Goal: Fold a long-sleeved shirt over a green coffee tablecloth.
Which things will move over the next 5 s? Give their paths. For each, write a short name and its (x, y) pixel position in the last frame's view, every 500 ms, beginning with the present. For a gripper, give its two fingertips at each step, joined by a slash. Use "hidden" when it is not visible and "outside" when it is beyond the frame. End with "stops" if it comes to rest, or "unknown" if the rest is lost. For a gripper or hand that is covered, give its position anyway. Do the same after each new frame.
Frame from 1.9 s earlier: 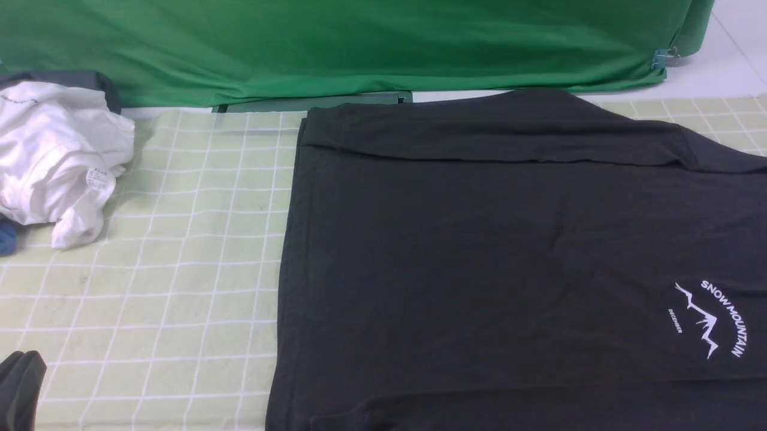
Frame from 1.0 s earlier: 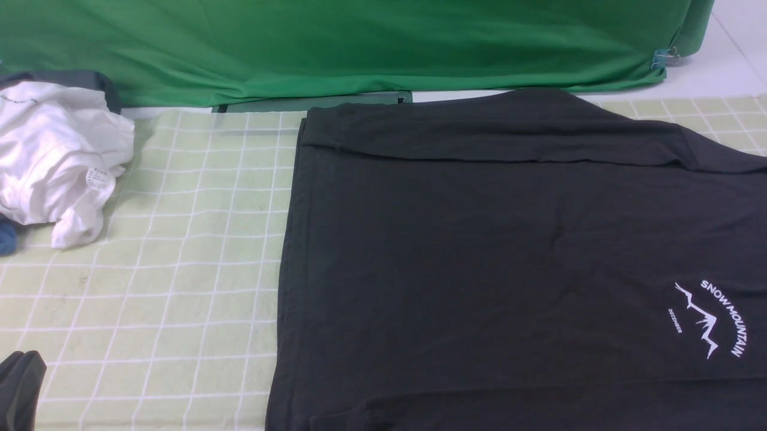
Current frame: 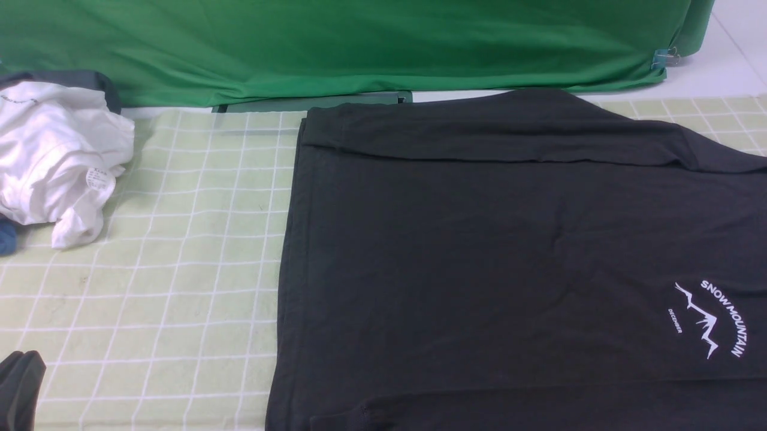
robot's left gripper: (23, 364)/(28, 364) (7, 326)/(8, 324) outside outside (221, 427)/(224, 427) outside (314, 422)/outside (325, 423)/outside (344, 401)/(346, 402) (324, 188)/(326, 188) (306, 183)/(335, 179)

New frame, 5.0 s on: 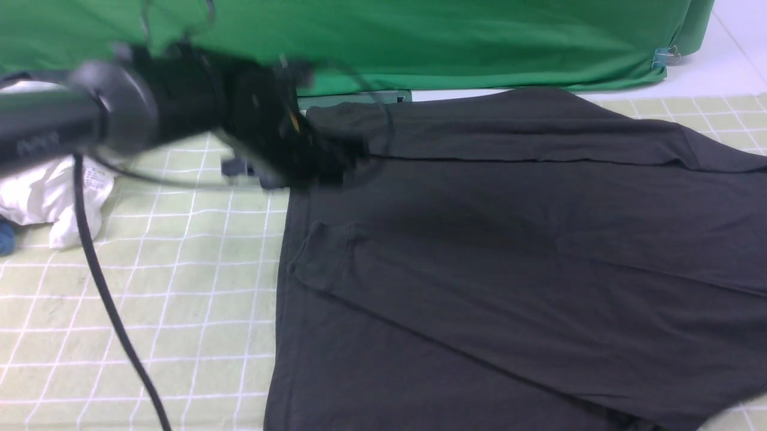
robot's left gripper: (306, 183)/(335, 179) (327, 133)/(361, 110) (337, 146)/(360, 122) (339, 144)/(356, 117) (334, 127)/(350, 101) (343, 139)/(351, 125) (364, 78)/(365, 77) (345, 178)/(347, 177) (325, 273)/(329, 271) (234, 216)/(283, 201) outside

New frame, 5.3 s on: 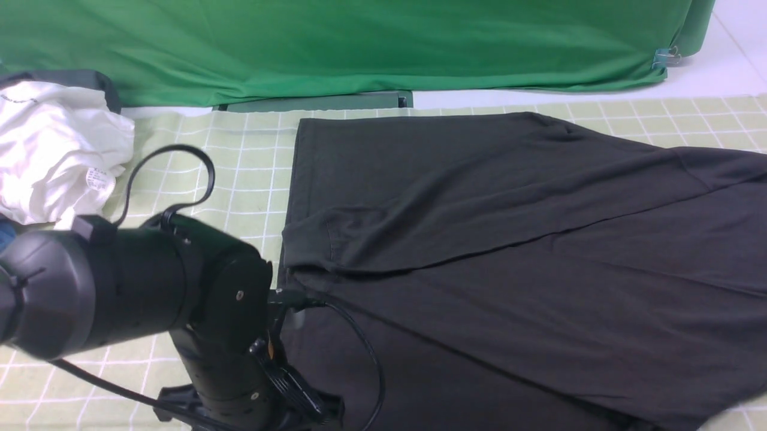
dark long-sleeved shirt: (532, 278) (532, 278) (532, 278) (532, 279) (532, 282) (529, 287) (526, 271) (523, 255) (520, 242) (520, 239) (520, 236)
robot's left gripper: outside outside outside outside outside outside outside (278, 254)/(280, 253) (280, 143)/(282, 142) (296, 166)/(297, 166) (315, 201)/(341, 202)
robot's right gripper: outside outside (726, 395)/(751, 378) outside/(667, 424) outside/(647, 425) outside (730, 411)/(732, 408) (669, 256)/(670, 253) (610, 153)/(612, 151) (574, 150)/(577, 147) (574, 153)/(579, 148)

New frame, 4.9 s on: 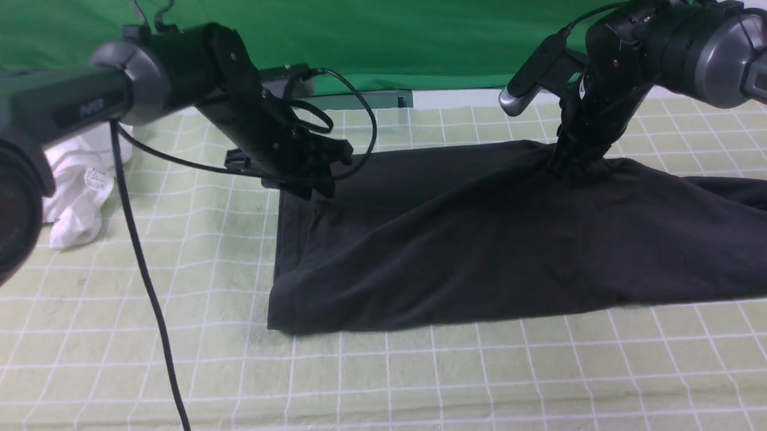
dark long-sleeved shirt: (520, 236) (520, 234) (517, 221) stops
robot's left gripper: (312, 191)/(330, 190) (321, 208)/(341, 209) (295, 130)/(297, 130) (294, 137)/(295, 136) (255, 107)/(280, 104) (252, 76)/(292, 65) (254, 79)/(293, 68) (257, 73)/(296, 62) stops
robot's right gripper: (574, 153)/(578, 148) (574, 153)/(579, 147) (579, 144)/(580, 143) (549, 138)/(553, 133) (565, 76)/(589, 48) outside outside outside outside outside outside

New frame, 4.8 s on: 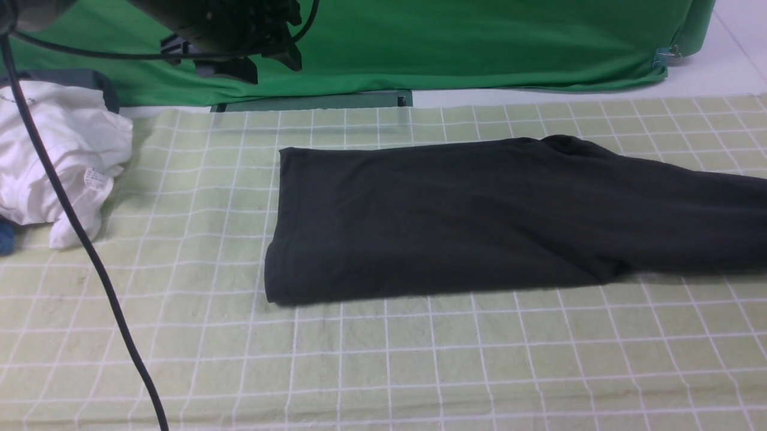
dark long-sleeved shirt: (516, 219) (523, 217) (523, 219) (523, 219) (523, 219) (517, 218) (499, 215) (485, 214) (475, 218) (465, 221) (459, 223)
robot's left gripper: (258, 73)/(297, 62) (258, 64)/(296, 53) (258, 64)/(296, 53) (258, 60)/(296, 50) (260, 93)/(298, 83) (226, 95)/(269, 86) (182, 114)/(197, 114) (183, 109)/(184, 109) (183, 112)/(185, 112) (234, 228)/(235, 228) (274, 276)/(311, 275)
robot's right gripper: outside outside outside outside outside outside (723, 72)/(725, 72) (393, 142)/(396, 142) (321, 176)/(358, 170) (549, 161)/(577, 148) (595, 282)/(632, 267)

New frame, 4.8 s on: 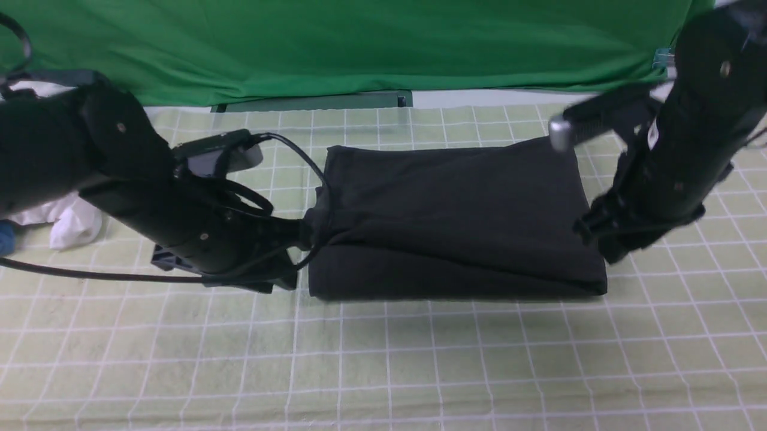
dark long-sleeved shirt: (459, 223) (458, 223) (457, 223) (471, 252) (478, 266) stops
robot's left gripper: (272, 282)/(291, 280) (289, 301)/(332, 298) (321, 294)/(332, 292) (309, 335)/(311, 335) (284, 367)/(298, 366) (266, 280)/(299, 277) (266, 267)/(298, 264) (267, 262)/(295, 259) (263, 234)/(289, 232) (254, 233)/(280, 232) (245, 232)/(272, 233)
robot's right gripper: (603, 251)/(631, 239) (574, 285)/(610, 270) (579, 279)/(584, 277) (617, 311)/(621, 310) (612, 313)/(648, 300) (720, 196)/(723, 195) outside outside outside outside outside

